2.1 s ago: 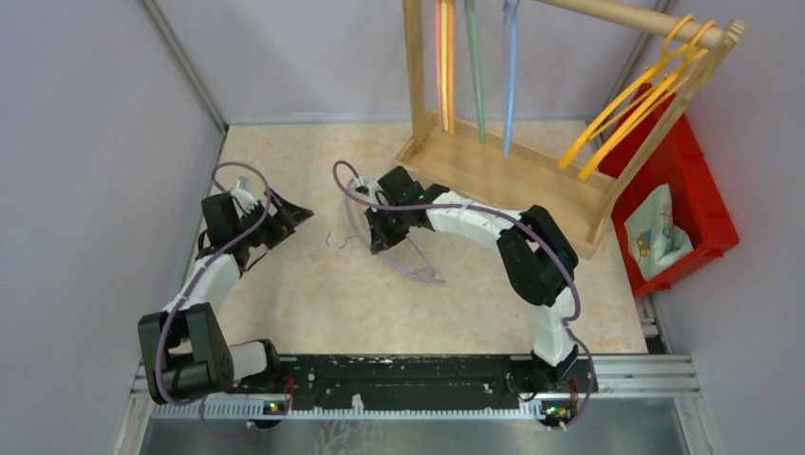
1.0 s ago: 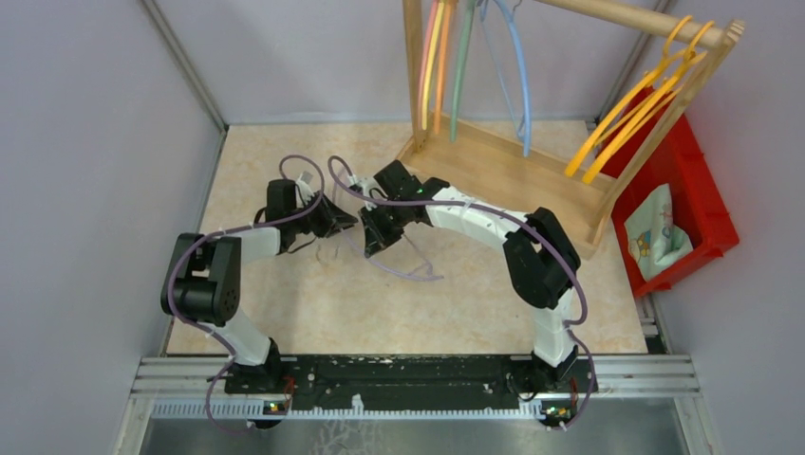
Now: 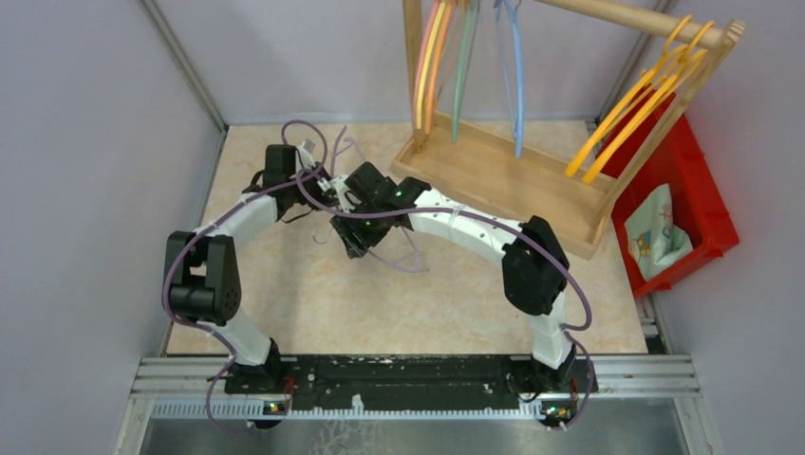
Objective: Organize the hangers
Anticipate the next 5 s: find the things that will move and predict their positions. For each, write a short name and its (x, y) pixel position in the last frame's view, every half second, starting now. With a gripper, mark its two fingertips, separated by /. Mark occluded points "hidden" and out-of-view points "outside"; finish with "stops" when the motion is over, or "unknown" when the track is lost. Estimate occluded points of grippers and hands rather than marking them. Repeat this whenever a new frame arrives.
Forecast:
purple hanger: (367, 214) (368, 209) (385, 230) (387, 241) (381, 239) (382, 226) (383, 216) (386, 207) (399, 215) (420, 229) (482, 237)
robot's left gripper: (351, 198)/(352, 197) (344, 190)/(346, 189) (329, 201)/(343, 194) (328, 194)/(342, 187) (331, 191)/(344, 185) (324, 190)/(337, 183) (325, 182)/(338, 178) (326, 180)/(340, 176) (322, 176)/(338, 170) (305, 158)/(321, 147) (309, 165)/(324, 155)
robot's right gripper: (350, 256)/(362, 243) (359, 251)/(360, 249) (376, 267)/(377, 266) (370, 271)/(371, 270) (361, 265)/(361, 264) (367, 247)/(368, 247) (377, 234)/(378, 232) (386, 228)/(387, 227) (384, 239)/(385, 237) (397, 253)/(398, 252) (454, 248)/(456, 248)

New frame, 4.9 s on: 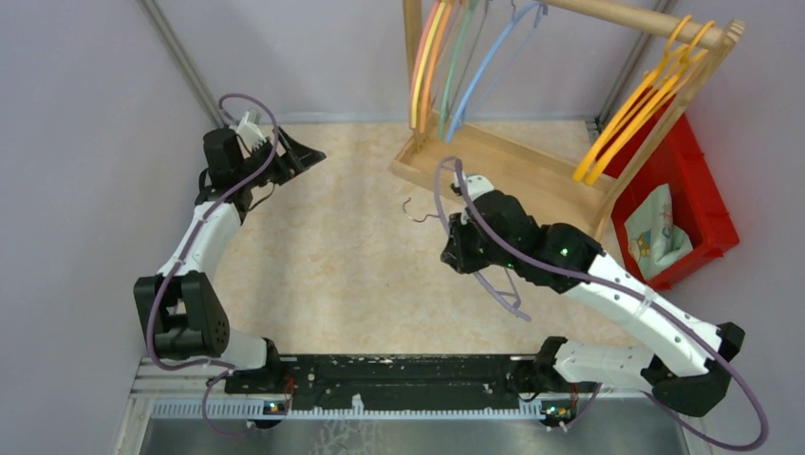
purple hanger: (475, 245) (512, 201) (517, 142) (528, 92) (539, 77) (551, 71) (544, 76) (540, 87) (543, 89) (548, 86) (553, 83)
robot's left gripper: (309, 165)/(324, 154) (311, 166)/(326, 155) (311, 166)/(326, 155) (313, 166)/(327, 156) (312, 167)/(327, 157) (311, 167)/(326, 157) (309, 168)/(326, 158) (306, 178)/(327, 167) (306, 192)/(330, 183) (311, 197)/(336, 188) (314, 201)/(339, 192)
robot's right gripper: (444, 254)/(446, 254) (477, 204)/(479, 204) (474, 139)/(475, 140) (491, 80)/(493, 82) (517, 55)/(518, 56) (533, 50)/(533, 52) (520, 41)/(529, 69) (504, 78)/(525, 103) (506, 122)/(543, 138) (512, 148)/(553, 160) (500, 129)/(540, 142)

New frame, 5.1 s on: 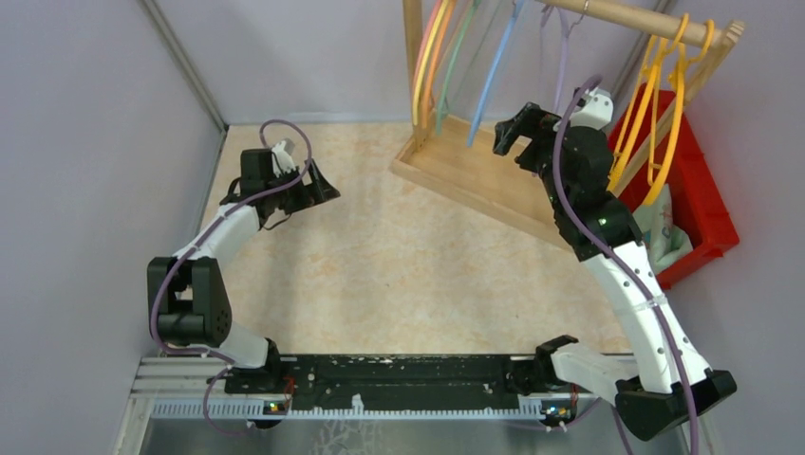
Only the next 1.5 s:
robot's right gripper: (499, 124)/(540, 137) (501, 119)/(541, 133) (503, 160)/(543, 170) (483, 236)/(521, 234)

